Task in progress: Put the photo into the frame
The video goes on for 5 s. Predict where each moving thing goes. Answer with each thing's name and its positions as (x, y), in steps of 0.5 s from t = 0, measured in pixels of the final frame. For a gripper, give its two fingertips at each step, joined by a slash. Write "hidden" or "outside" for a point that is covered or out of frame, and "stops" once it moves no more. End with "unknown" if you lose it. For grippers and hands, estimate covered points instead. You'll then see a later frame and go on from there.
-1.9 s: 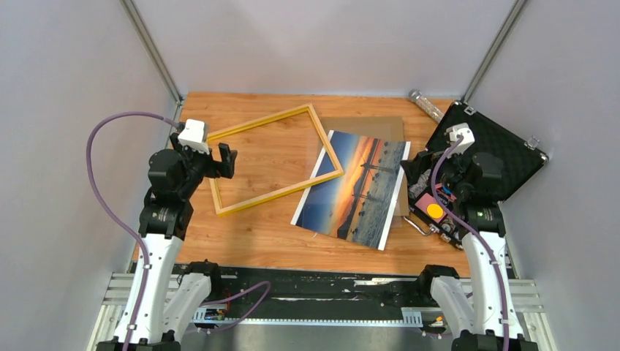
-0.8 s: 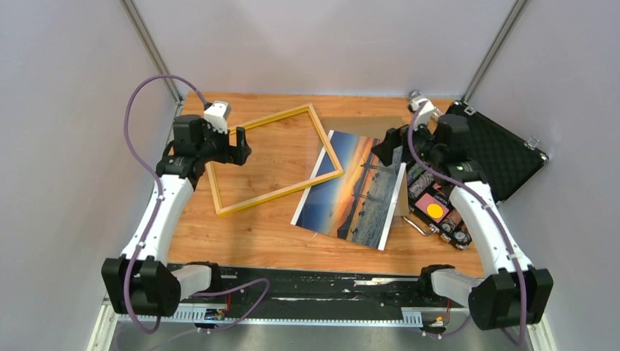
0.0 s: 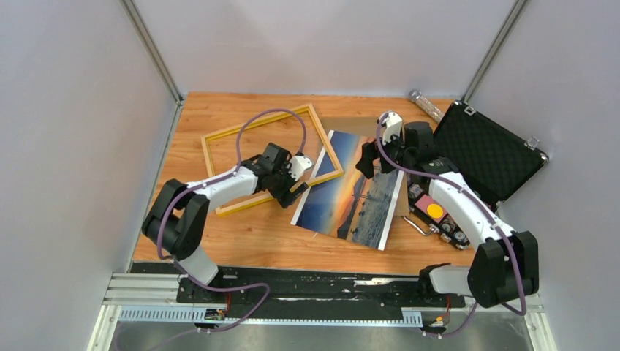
wooden picture frame: (268, 157) (268, 157) (248, 170) (231, 170) (228, 171) (232, 173) (236, 174) stops
robot's left gripper: (279, 184)/(293, 202) (285, 188)/(293, 198) (281, 194)/(284, 196) (271, 174)/(274, 175) (272, 172)/(288, 171) (278, 173)/(298, 172) (287, 162)/(307, 165) (301, 169)/(320, 173) (301, 176)/(320, 178) (305, 175)/(324, 176) (307, 175)/(326, 175)
robot's right gripper: (356, 166)/(378, 154) (364, 172)/(388, 159) (369, 174)/(393, 162) (375, 173)/(400, 163) (382, 174)/(406, 169) (384, 177)/(406, 173) (382, 183)/(403, 180) (381, 187)/(401, 185) stops

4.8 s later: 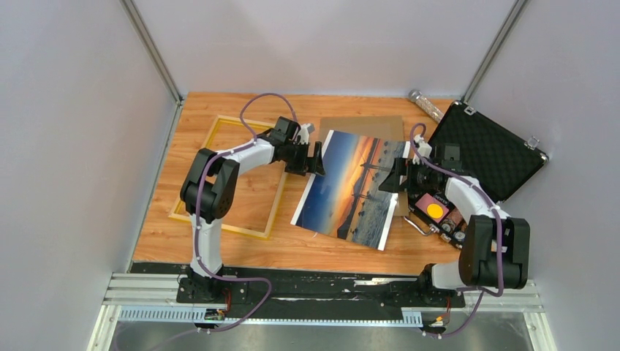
robot's right gripper: (379, 187)/(398, 188) (382, 183)/(397, 187) (379, 185)/(392, 189) (387, 187)/(402, 189) (395, 217)/(409, 210) (396, 238)/(407, 228) (392, 237)/(401, 228) (390, 222)/(399, 216) (389, 211)/(398, 209) (389, 195)/(395, 197) (388, 181)/(395, 185)

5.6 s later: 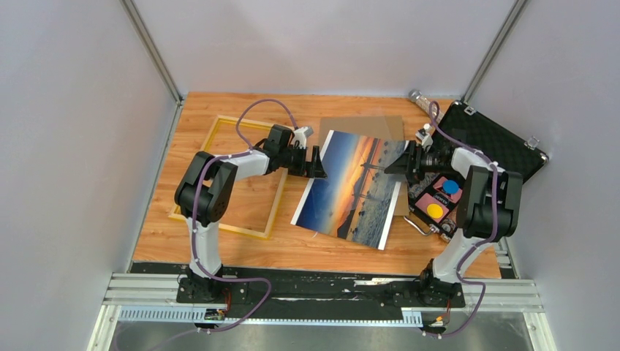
clear plastic sheet: (355, 174) (355, 173) (355, 166) (355, 157) (354, 153) (352, 151) (351, 145) (350, 138) (350, 143) (352, 149) (352, 155)
robot's left gripper: (311, 176)/(328, 178) (312, 175)/(328, 178) (302, 173)/(318, 173) (297, 157)/(312, 157) (309, 155)/(318, 150) (319, 155)/(323, 146) (321, 153)/(322, 147) (317, 150)/(318, 148) (317, 148)/(317, 148) (317, 150)/(317, 150) (317, 156)/(317, 156)
robot's right gripper: (385, 171)/(390, 177) (386, 171)/(386, 172) (387, 165)/(387, 166) (387, 152)/(387, 152) (389, 142)/(389, 142) (383, 149)/(383, 149) (383, 153)/(383, 153) (384, 155)/(384, 155) (381, 159)/(385, 162) (379, 160)/(387, 163) (378, 164)/(384, 166)

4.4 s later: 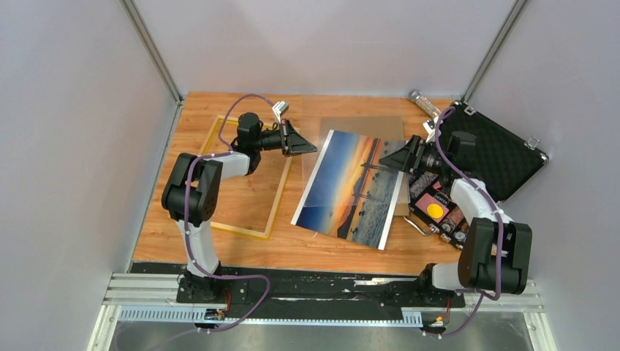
clear plastic sheet: (352, 148) (352, 154) (352, 159) (353, 163) (355, 163) (356, 162) (359, 165) (359, 165) (355, 158) (350, 160) (348, 163)
robot's left gripper: (317, 149)/(317, 149) (317, 156)/(317, 156) (316, 169)/(316, 169) (318, 167)/(318, 167) (320, 162)/(320, 162) (316, 164)/(317, 164) (307, 169)/(315, 165) (285, 152)/(297, 149) (223, 138)/(246, 140) (186, 160)/(210, 163) (182, 166)/(204, 169)
robot's right gripper: (379, 160)/(387, 163) (378, 164)/(384, 166) (380, 164)/(382, 165) (379, 165)/(382, 166) (379, 166)/(381, 167) (381, 167)/(381, 167) (383, 166)/(383, 166) (382, 164)/(382, 164) (381, 151)/(381, 151) (370, 154)/(370, 154) (368, 156)/(368, 156)

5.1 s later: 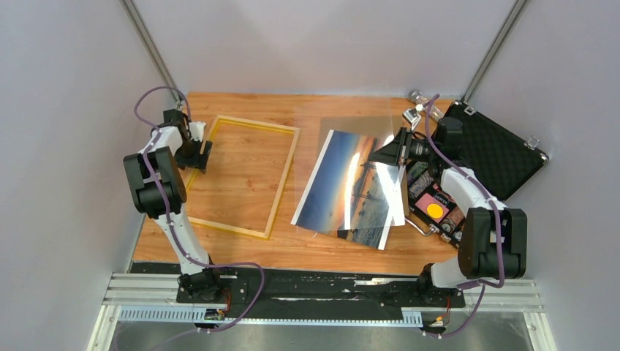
wooden picture frame: (238, 175) (242, 175) (249, 175) (258, 175) (268, 175) (275, 178) stops
clear plastic sheet: (348, 163) (348, 163) (343, 162) (336, 160) (327, 158) (315, 155) (304, 153) (293, 156) (281, 161) (276, 170) (277, 178)
robot's left gripper: (185, 168)/(205, 172) (193, 170)/(198, 171) (202, 174)/(205, 174) (213, 180)/(216, 180) (223, 185)/(225, 184) (230, 187)/(232, 187) (227, 185)/(241, 180) (221, 184)/(240, 175) (210, 180)/(230, 171) (216, 179)/(233, 170) (216, 178)/(233, 169)
robot's right gripper: (368, 156)/(369, 156) (369, 156)/(369, 156) (369, 156)/(369, 156) (367, 150)/(367, 151) (349, 150)/(349, 150) (337, 146)/(337, 146) (330, 143)/(330, 143) (320, 144)/(320, 144) (309, 150)/(309, 150) (297, 160)/(297, 160) (297, 168)/(297, 168)

